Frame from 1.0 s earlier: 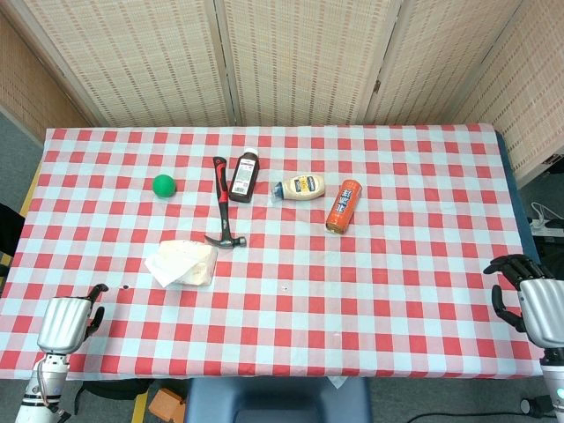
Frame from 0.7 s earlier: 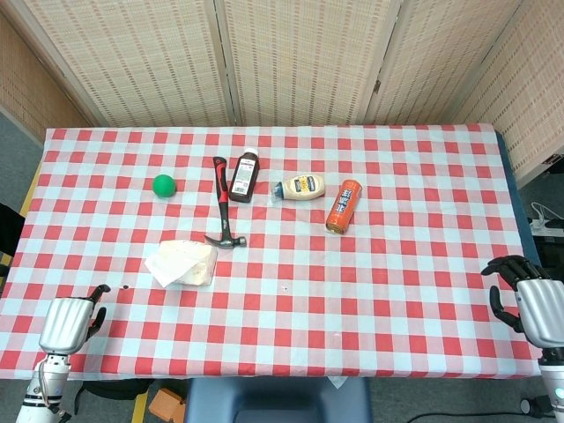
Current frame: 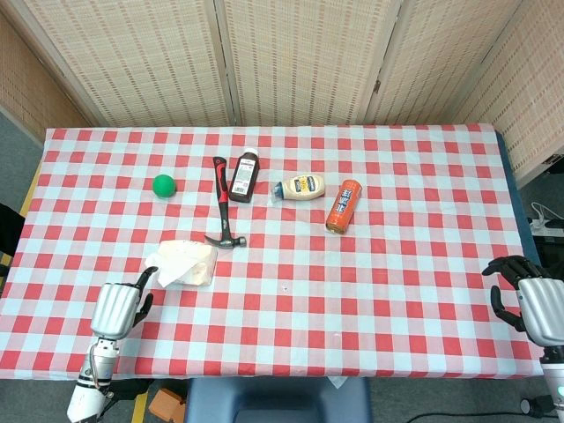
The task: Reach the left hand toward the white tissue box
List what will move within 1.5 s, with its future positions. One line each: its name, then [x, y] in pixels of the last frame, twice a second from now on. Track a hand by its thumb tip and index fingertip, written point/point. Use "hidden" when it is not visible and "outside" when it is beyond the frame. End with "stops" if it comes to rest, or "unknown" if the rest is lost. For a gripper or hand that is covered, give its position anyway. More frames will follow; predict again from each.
white tissue sheet: [171, 266] [171, 266] [173, 260] [121, 270]
left hand: [151, 294]/[157, 269] [165, 285]/[170, 263] [162, 274]/[163, 266] [97, 278]/[98, 269]

